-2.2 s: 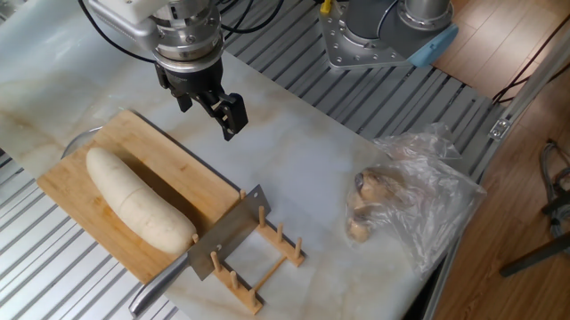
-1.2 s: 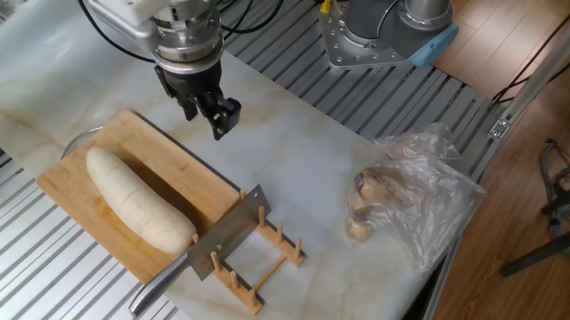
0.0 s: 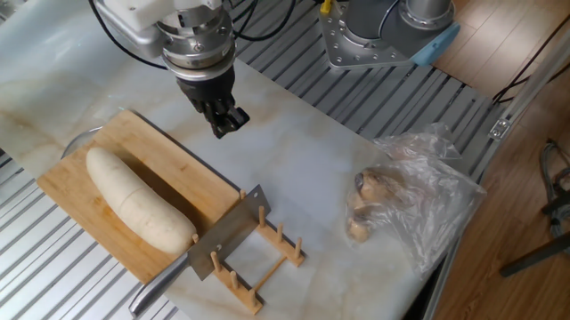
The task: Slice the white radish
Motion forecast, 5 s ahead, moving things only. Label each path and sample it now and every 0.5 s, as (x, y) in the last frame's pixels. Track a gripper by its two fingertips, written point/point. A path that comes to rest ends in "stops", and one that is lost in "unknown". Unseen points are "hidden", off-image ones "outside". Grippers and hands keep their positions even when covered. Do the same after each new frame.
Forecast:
gripper: (223, 129)/(223, 128) (224, 135)/(223, 135) (225, 144)/(225, 143) (218, 152)/(217, 152) (221, 156)/(220, 155) (227, 147)/(226, 146) (229, 145)/(229, 144) (220, 157)/(220, 156) (207, 181)/(206, 181) (203, 200)/(203, 199) (214, 201)/(212, 199)

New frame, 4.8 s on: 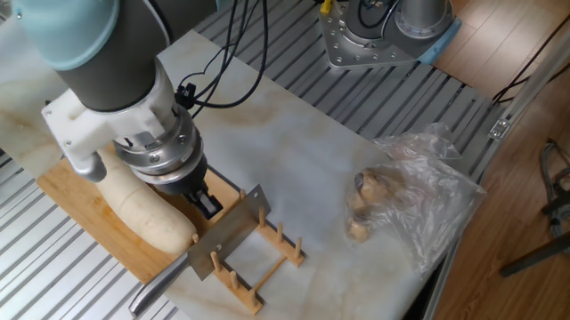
gripper: (207, 202)/(206, 202) (220, 205)/(209, 194) (211, 227)/(197, 212) (211, 236)/(199, 222) (213, 235)/(202, 222) (217, 238)/(206, 226) (219, 241)/(210, 231) (219, 243)/(210, 233) (219, 241)/(210, 232) (217, 240)/(209, 232) (213, 238)/(208, 232)

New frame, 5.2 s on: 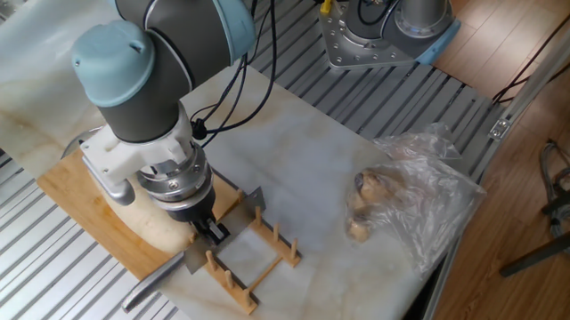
steel cleaver: (201, 244) (195, 238) (189, 231) (163, 218) (139, 212) (136, 206) (144, 198) (133, 192) (102, 186) (95, 185) (101, 186)
gripper: (213, 237)/(209, 233) (213, 236)/(213, 235) (210, 223)/(209, 223) (189, 201)/(188, 200) (156, 183)/(155, 182) (149, 179)/(148, 179) (162, 173)/(161, 173) (151, 171)/(150, 170) (117, 168)/(116, 167) (108, 173)/(108, 173) (114, 179)/(114, 178)

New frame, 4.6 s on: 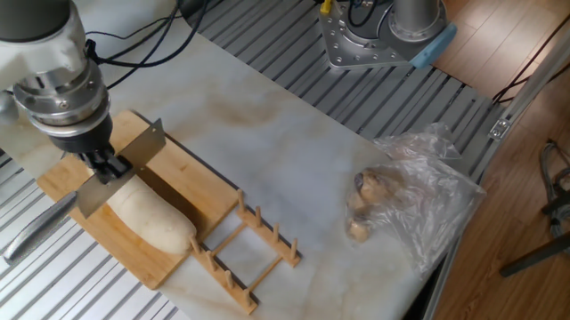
steel cleaver: (95, 185) (103, 187) (105, 185) (104, 183) (102, 186) (103, 193) (104, 193) (107, 188) stops
gripper: (109, 174)/(108, 173) (115, 179)/(115, 178) (117, 176)/(117, 175) (116, 171)/(116, 171) (113, 175)/(112, 175) (113, 183)/(112, 183) (115, 185)/(114, 185) (118, 182)/(117, 181) stops

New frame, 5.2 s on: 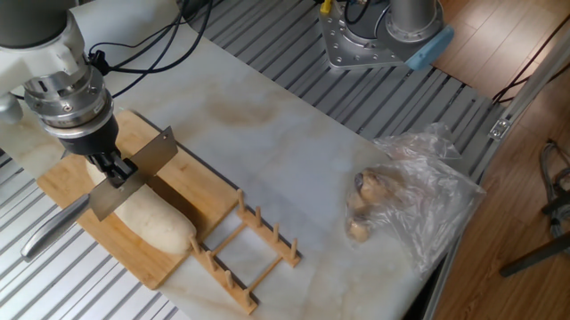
steel cleaver: (111, 188) (111, 190) (111, 191) (110, 191) (110, 193) (110, 195) (110, 196) (112, 198) stops

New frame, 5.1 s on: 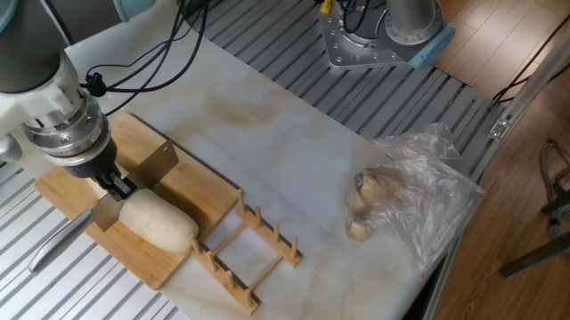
gripper: (123, 190)/(122, 189) (117, 196)/(117, 195) stops

